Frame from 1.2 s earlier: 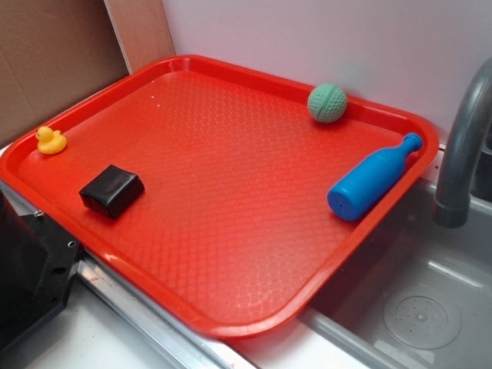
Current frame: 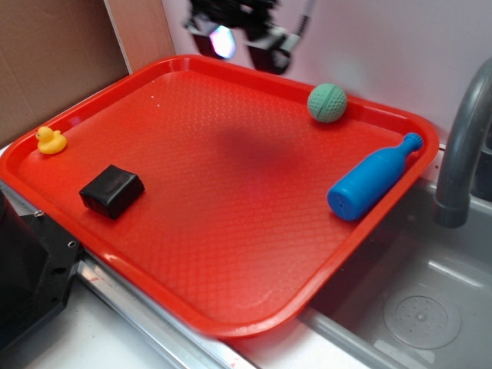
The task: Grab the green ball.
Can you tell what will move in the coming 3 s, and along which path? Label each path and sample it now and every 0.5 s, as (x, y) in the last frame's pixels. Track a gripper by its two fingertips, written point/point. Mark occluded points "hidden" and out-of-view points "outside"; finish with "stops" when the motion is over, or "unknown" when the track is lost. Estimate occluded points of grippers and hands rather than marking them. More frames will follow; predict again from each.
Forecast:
green ball: (327, 103) (332, 106) (338, 111) (333, 111) (294, 83) hidden hidden
robot's right gripper: (219, 58)/(263, 68) (280, 93)/(325, 103) (305, 107)/(347, 119) (317, 114)/(349, 124) (295, 94)/(315, 101) (147, 21)/(167, 26) outside

